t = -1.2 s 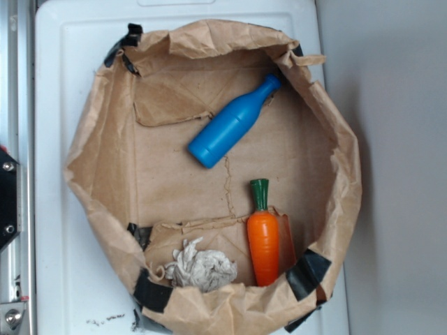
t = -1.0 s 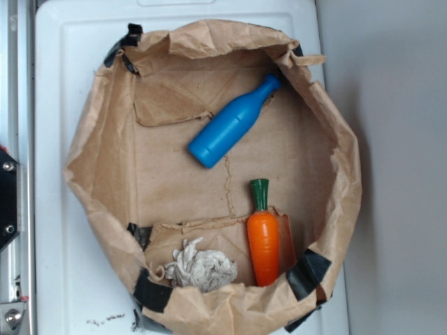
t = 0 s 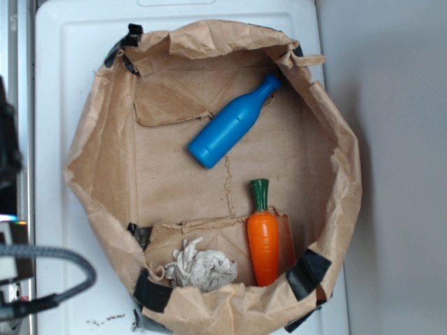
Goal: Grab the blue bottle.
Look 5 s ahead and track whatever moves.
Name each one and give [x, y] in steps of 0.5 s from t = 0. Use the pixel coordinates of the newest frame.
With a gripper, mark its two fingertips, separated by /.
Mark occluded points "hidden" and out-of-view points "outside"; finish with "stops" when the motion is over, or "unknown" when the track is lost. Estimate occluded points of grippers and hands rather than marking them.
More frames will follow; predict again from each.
blue plastic bottle: [232, 124] [232, 124] [232, 124] [232, 124] [232, 124] [232, 124] [230, 122] [223, 118] [219, 118] hidden hidden
black robot gripper: outside [91, 232]/[83, 127] [169, 227]/[163, 129] [205, 216]/[200, 123] [221, 204]/[218, 112] [244, 192]/[243, 109] [261, 175]/[259, 100] [263, 155]/[258, 85] [255, 161]/[250, 87] [222, 165]/[218, 81] [211, 165]/[203, 77]

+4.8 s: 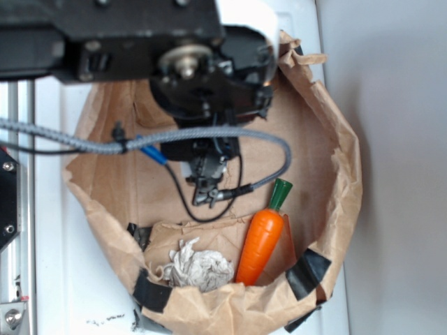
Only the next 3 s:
blue plastic bottle: hidden [219, 118] [219, 118] [252, 126] [251, 126] [247, 130] [222, 136]
black robot gripper: [203, 167]/[199, 77] [220, 163]/[204, 82] [225, 171]/[192, 101] [267, 161]/[226, 115] [267, 155]/[234, 115] [261, 154]/[226, 109] [230, 171]/[208, 112]

